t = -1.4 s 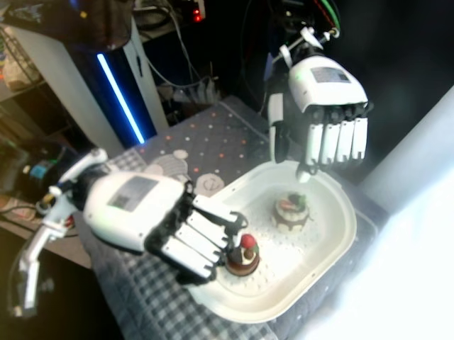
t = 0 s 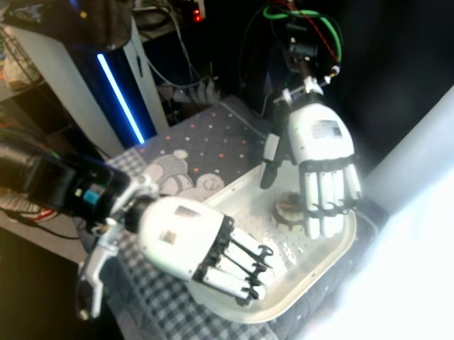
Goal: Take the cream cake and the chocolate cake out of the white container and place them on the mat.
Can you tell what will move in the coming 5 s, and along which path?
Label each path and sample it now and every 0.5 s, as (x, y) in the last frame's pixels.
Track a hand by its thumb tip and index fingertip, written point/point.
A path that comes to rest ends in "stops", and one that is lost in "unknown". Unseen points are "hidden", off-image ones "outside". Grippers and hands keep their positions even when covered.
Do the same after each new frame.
chocolate cake with red cherry: hidden (242, 256) hidden hidden hidden (175, 156) (167, 161) (163, 164) stops
cream cake with chocolate drizzle: (291, 212) (291, 212) (291, 212) (294, 200) (270, 161) (246, 123) (233, 133) (223, 140) stops
left robot hand: (219, 241)/(270, 273) (224, 245)/(263, 272) (224, 246)/(248, 266) (216, 234)/(245, 252) (188, 187)/(214, 201) (160, 140)/(183, 150) (156, 148)/(176, 160) (150, 149)/(173, 167) (143, 142)/(170, 169) (124, 147)/(131, 166) (96, 117)/(56, 116)
right robot hand: (265, 186)/(314, 235) (269, 193)/(306, 240) (275, 197)/(300, 232) (279, 189)/(302, 212) (256, 147)/(273, 172) (233, 106)/(245, 132) (221, 121)/(235, 140) (208, 129)/(228, 150) (201, 118)/(233, 149) (237, 93)/(255, 100) (248, 47)/(284, 35)

